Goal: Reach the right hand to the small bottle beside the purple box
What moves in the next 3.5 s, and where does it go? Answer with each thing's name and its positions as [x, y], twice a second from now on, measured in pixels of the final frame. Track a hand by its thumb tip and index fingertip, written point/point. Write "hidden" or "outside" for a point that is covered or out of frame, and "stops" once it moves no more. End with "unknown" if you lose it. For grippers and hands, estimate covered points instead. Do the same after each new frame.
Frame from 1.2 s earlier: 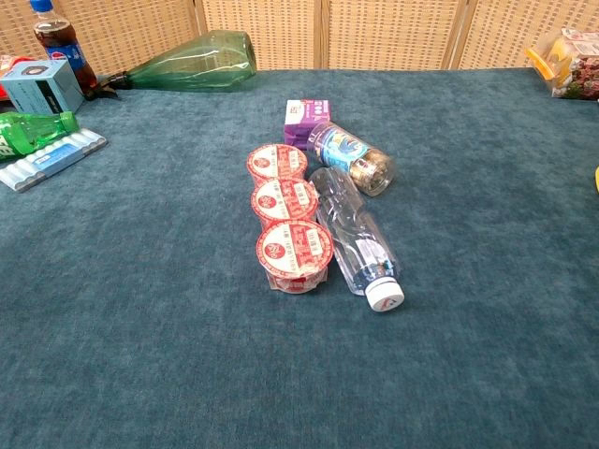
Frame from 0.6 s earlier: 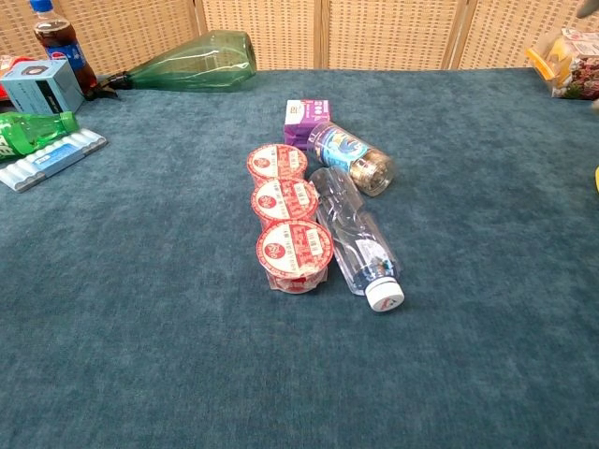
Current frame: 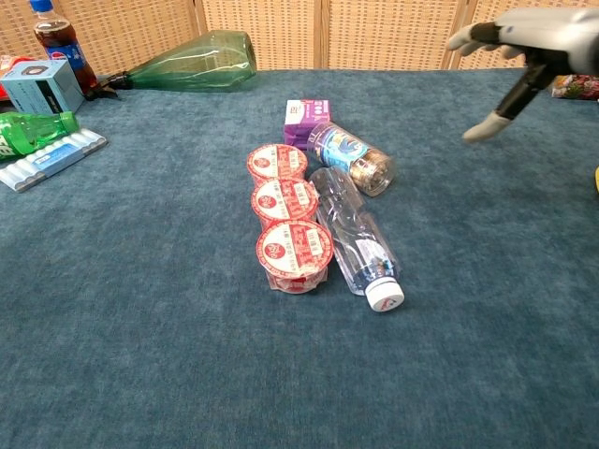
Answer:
small clear snack bottle with blue label: [351, 158] [351, 158] [351, 158] [355, 156] [364, 151] [373, 147] [382, 138] [395, 121]
clear water bottle with white cap: [356, 236] [356, 236] [356, 236] [363, 226] [368, 219] stops
five-fingered robot hand: [465, 138]/[448, 47] [388, 162]/[371, 73] [357, 176]/[340, 92] [356, 176]/[343, 98] [374, 165]/[364, 92] [387, 160]/[376, 89] [378, 161]/[372, 100] [387, 144]/[391, 94]

